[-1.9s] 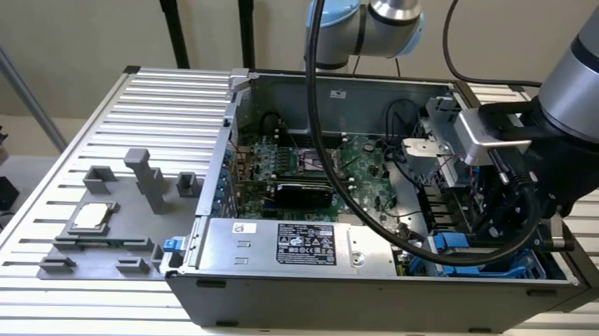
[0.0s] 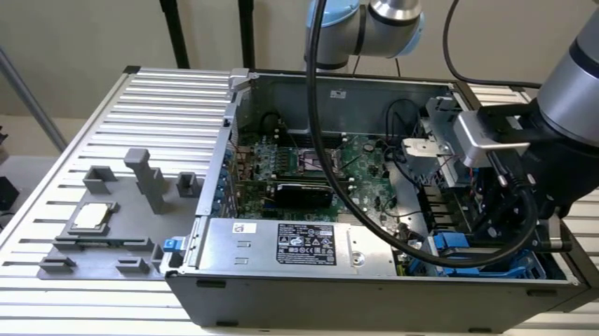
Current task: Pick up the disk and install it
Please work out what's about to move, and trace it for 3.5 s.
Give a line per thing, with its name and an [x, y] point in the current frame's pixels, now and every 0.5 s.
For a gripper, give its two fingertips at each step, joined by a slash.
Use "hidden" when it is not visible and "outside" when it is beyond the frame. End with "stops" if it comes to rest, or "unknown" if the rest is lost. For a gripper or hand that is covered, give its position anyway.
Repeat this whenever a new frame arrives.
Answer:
gripper: [506, 237]/[506, 237] [505, 237]/[505, 237] [504, 239]/[504, 239] [500, 224]/[514, 251] [499, 200]/[531, 264] [496, 196]/[529, 261] stops

